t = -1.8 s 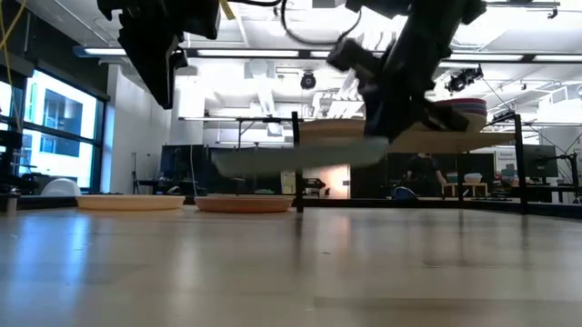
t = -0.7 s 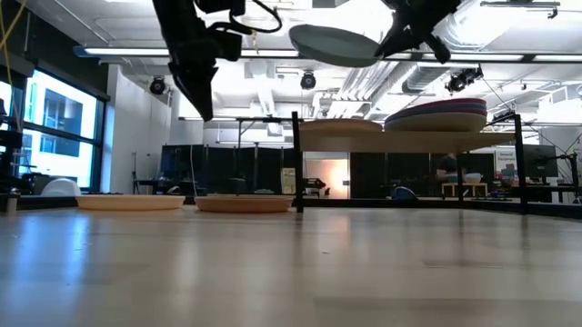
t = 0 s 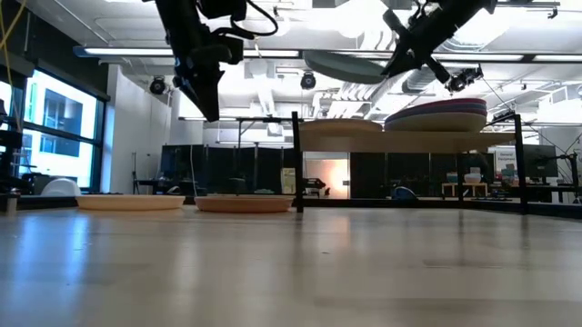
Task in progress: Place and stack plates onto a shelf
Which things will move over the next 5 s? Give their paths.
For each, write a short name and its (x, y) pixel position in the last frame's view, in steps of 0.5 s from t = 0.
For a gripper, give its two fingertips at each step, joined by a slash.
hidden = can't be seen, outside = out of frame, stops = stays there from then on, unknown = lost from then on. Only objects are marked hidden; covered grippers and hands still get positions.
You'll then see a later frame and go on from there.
green plate: (346, 67) (342, 64) (338, 80) (340, 101) (341, 118) (339, 119) (339, 121) (339, 121) stops
robot's right gripper: (382, 77)/(382, 77) (378, 69)/(378, 69) (371, 78)/(371, 78) (371, 106)/(371, 106) (371, 116)/(371, 116) (367, 115)/(368, 115) (361, 112)/(366, 114) (350, 105)/(354, 108) (361, 117)/(366, 118) (374, 123)/(378, 123) (367, 115)/(371, 117)

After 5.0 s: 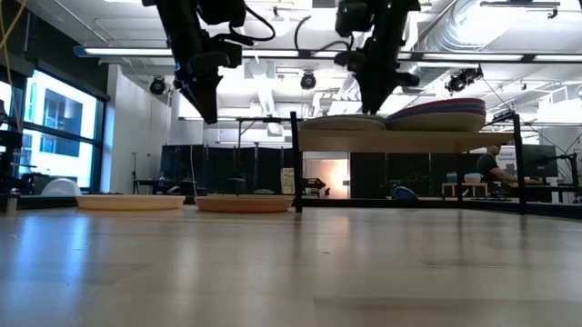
peach plate: (130, 203) (130, 203) (130, 203) (130, 203) (130, 203) (130, 203) (125, 202) (140, 179) (193, 123) (247, 66) (286, 53)
robot's left gripper: (212, 123)/(214, 123) (190, 136)/(193, 136) (175, 153)/(180, 154) (156, 175)/(161, 178) (139, 188)/(143, 191) (133, 202)/(137, 206) (133, 206)/(134, 207) (149, 188)/(149, 189) (199, 111)/(199, 111) (257, 48)/(257, 48) (290, 61)/(290, 61)
robot's right gripper: (367, 115)/(371, 117) (358, 91)/(361, 93) (358, 92)/(361, 94) (358, 92)/(362, 94) (358, 92)/(361, 93) (358, 92)/(361, 93) (358, 92)/(361, 93) (358, 92)/(361, 93) (357, 83)/(360, 85) (368, 59)/(372, 61) (373, 52)/(377, 53)

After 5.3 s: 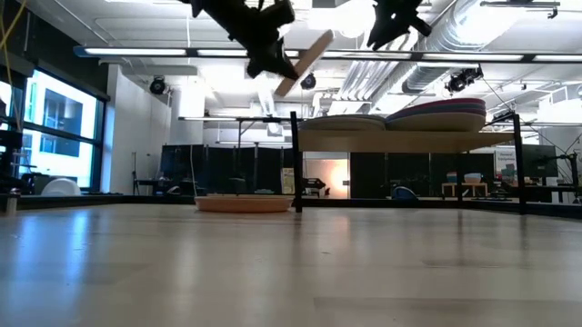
peach plate: (305, 63) (286, 88) (286, 88) (286, 88) (291, 83) (296, 72) (296, 69) (308, 74) (323, 80) (337, 86) (339, 95)
robot's left gripper: (297, 76)/(297, 76) (268, 100)/(268, 100) (260, 103)/(260, 103) (261, 101)/(261, 101) (259, 95)/(259, 96) (263, 87)/(263, 87) (264, 87)/(264, 87) (265, 86)/(263, 88) (263, 81)/(261, 89) (255, 75)/(254, 83) (255, 76)/(255, 84)
robot's right gripper: (369, 48)/(372, 50) (349, 36)/(356, 42) (329, 55)/(336, 61) (322, 56)/(330, 63) (326, 62)/(335, 68) (326, 65)/(334, 71) (330, 72)/(331, 72) (331, 72)/(331, 72) (342, 77)/(342, 77) (368, 86)/(369, 86) (372, 90)/(373, 90)

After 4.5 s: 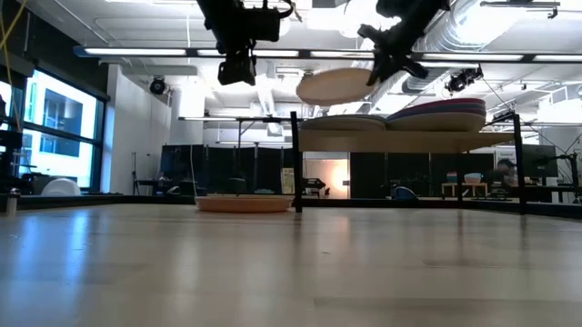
peach plate: (337, 86) (339, 95) (340, 103) (340, 108) (341, 113) stops
robot's left gripper: (255, 75)/(254, 83) (255, 76)/(255, 84) (255, 76)/(255, 84) (257, 78)/(257, 85) (257, 78)/(257, 85) (257, 78)/(257, 85) (257, 78)/(257, 85) (231, 113)/(231, 118) (209, 168)/(203, 173) (207, 181)/(199, 186) (206, 200)/(197, 206)
robot's right gripper: (368, 86)/(369, 86) (372, 90)/(373, 90) (376, 98)/(376, 99) (373, 108)/(374, 108) (373, 109)/(379, 112) (371, 107)/(377, 111) (372, 109)/(379, 112) (363, 87)/(369, 93) (359, 82)/(365, 87) stops

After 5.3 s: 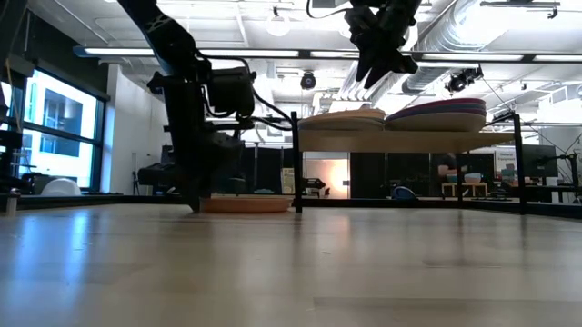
orange plate: (245, 204) (224, 197) (218, 160) (246, 97) (268, 81) (274, 88) (279, 83) (285, 74) (286, 71) (291, 71) (320, 81)
robot's left gripper: (206, 206)/(197, 212) (198, 209)/(198, 209) (202, 169)/(202, 169) (221, 104)/(221, 104) (233, 89)/(233, 89) (237, 100)/(237, 100) (240, 97)/(240, 97) (250, 88)/(250, 88) (250, 88)/(250, 88) (251, 82)/(246, 88) (237, 67)/(235, 76)
robot's right gripper: (359, 82)/(365, 88) (359, 82)/(365, 88) (357, 82)/(362, 87) (323, 62)/(328, 67) (319, 58)/(325, 64) (321, 64)/(327, 70) (319, 71)/(325, 77) (319, 72)/(325, 77) (321, 74)/(322, 74) (328, 75)/(328, 75) (353, 82)/(353, 82)

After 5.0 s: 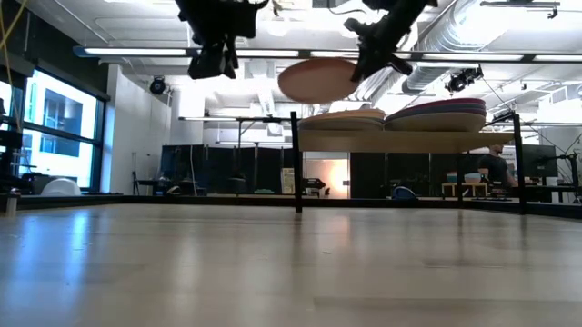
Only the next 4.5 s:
green plate: (342, 123) (342, 123) (342, 123) (342, 123) (342, 123) (340, 123) (338, 123) (336, 123) (330, 123) (328, 123)
orange plate: (320, 81) (336, 83) (336, 93) (341, 102) (339, 103) (338, 107) (338, 110) (338, 111) (334, 109) (332, 110)
robot's left gripper: (237, 67)/(235, 76) (233, 61)/(233, 70) (230, 66)/(230, 74) (220, 53)/(222, 60) (216, 46)/(218, 52) (216, 46)/(218, 53) stops
robot's right gripper: (353, 82)/(353, 82) (373, 86)/(374, 86) (374, 91)/(375, 91) (377, 99)/(378, 99) (375, 98)/(376, 98) (374, 101)/(374, 101) (372, 106)/(377, 108) (367, 103)/(378, 107) (371, 96)/(382, 100) (363, 95)/(374, 100)

